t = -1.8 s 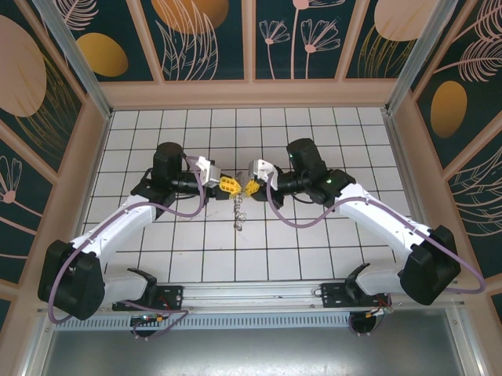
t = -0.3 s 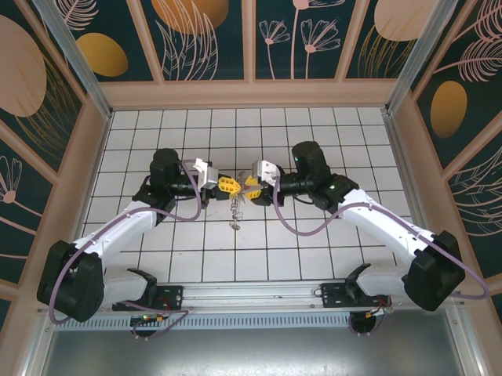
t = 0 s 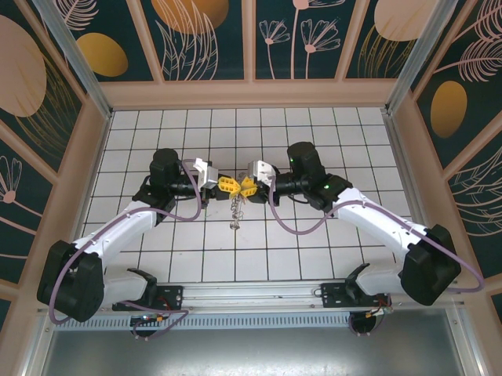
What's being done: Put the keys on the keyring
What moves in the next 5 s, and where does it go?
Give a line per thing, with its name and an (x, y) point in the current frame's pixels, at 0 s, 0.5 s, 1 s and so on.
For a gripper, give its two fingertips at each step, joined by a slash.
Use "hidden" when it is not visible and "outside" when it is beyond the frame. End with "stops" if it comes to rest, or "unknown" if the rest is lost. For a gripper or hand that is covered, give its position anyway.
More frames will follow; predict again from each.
key with red tag: (241, 198) (240, 198) (251, 200) (240, 205) (234, 199) (225, 202) (230, 203) (239, 205) (247, 208) (235, 204) (241, 201)

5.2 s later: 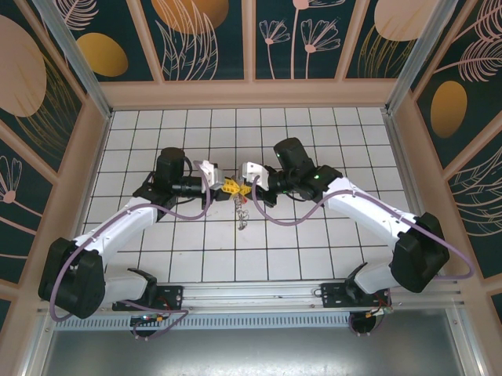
key with red tag: (243, 200) (239, 200) (242, 203) hidden (238, 198) (238, 198) (237, 197) (237, 198) (240, 197) (233, 204) (241, 201)
robot's right gripper: (241, 192)/(241, 192) (250, 192)/(251, 184) (249, 195)/(249, 189) (240, 195)/(240, 195) (243, 194)/(243, 187) (247, 192)/(248, 183) (241, 194)/(241, 190) (241, 193)/(241, 192) (243, 189)/(243, 189) (245, 187)/(245, 185) (244, 193)/(244, 183)

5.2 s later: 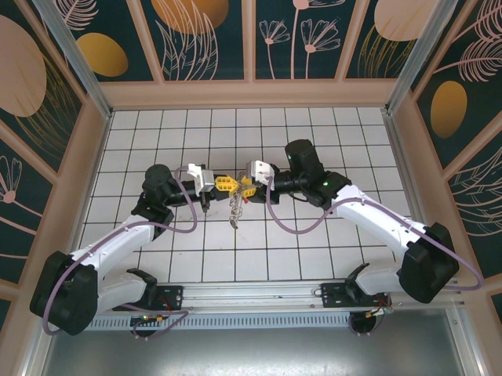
key with red tag: (245, 200) (238, 197) (238, 197) (238, 197) (237, 199) (242, 197) (240, 198) (232, 203) (227, 205) (227, 203) (232, 203)
key with yellow tag: (242, 193) (240, 192) (240, 190) (239, 189) (241, 191) (243, 191) (243, 192) (240, 193) (237, 195) (234, 198) (235, 202)
robot's right gripper: (242, 193)/(242, 184) (241, 189)/(241, 189) (242, 186)/(242, 186) (240, 188)/(240, 188) (240, 192)/(240, 187) (245, 190)/(245, 183) (244, 189)/(244, 189) (245, 189)/(245, 189) (244, 188)/(244, 185) (254, 197)/(255, 186) (247, 205)/(248, 192)

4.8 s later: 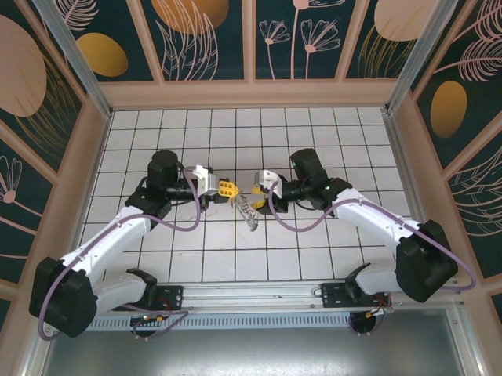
metal key holder with rings: (243, 204) (236, 210) (236, 209) (236, 208) (236, 206) (236, 202) (237, 202) (243, 202) (241, 198) (240, 193) (224, 191)
key with red tag: (231, 202) (235, 205) (231, 207) (230, 206) (228, 205) (230, 201) (234, 202) (235, 205) (224, 200) (233, 186) (227, 187)
key with yellow tag: (233, 201) (238, 204) (239, 203) (240, 202) (240, 201) (242, 200) (245, 193) (243, 190) hidden hidden hidden
robot's left gripper: (238, 192)/(238, 192) (237, 196)/(237, 197) (237, 196)/(237, 197) (237, 195)/(237, 195) (238, 192)/(238, 193) (238, 191)/(238, 192) (236, 189)/(236, 190) (236, 188)/(236, 189) (235, 189)/(235, 189) (220, 168)/(229, 200) (168, 145)/(195, 163)
robot's right gripper: (252, 206)/(252, 194) (239, 208)/(239, 193) (237, 212)/(238, 197) (242, 214)/(244, 198) (237, 213)/(240, 198) (238, 201)/(239, 200) (244, 193)/(244, 192) (246, 187)/(247, 186) (244, 185)/(244, 184) (242, 168)/(242, 167) (234, 166)/(233, 165)

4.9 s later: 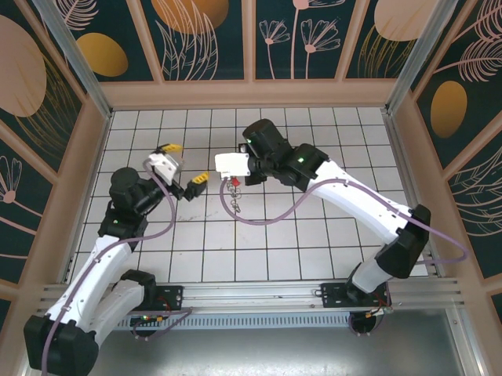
metal key holder with rings: (234, 189) (184, 201) (207, 212) (230, 217) (238, 219) stops
key with red tag: (235, 183) (195, 200) (202, 194) (214, 196) (221, 199) stops
key with yellow tag: hidden hidden (235, 218) (253, 218) (264, 222) (267, 223) stops
robot's left gripper: (183, 149)/(207, 172) (115, 150)/(147, 145) (116, 159)/(145, 151) (123, 167)/(151, 160) (125, 174)/(152, 166) (123, 175)/(150, 166) (118, 160)/(148, 155) (127, 181)/(156, 177) (131, 175)/(159, 173) stops
robot's right gripper: (237, 163)/(237, 162) (196, 188)/(196, 188) (223, 210)/(223, 210) (259, 220)/(259, 219) (277, 222)/(277, 222) (289, 226)/(291, 206) (316, 136)/(348, 114) (331, 171)/(362, 169) (335, 180)/(363, 181) (338, 168)/(365, 171) (340, 168)/(366, 172)

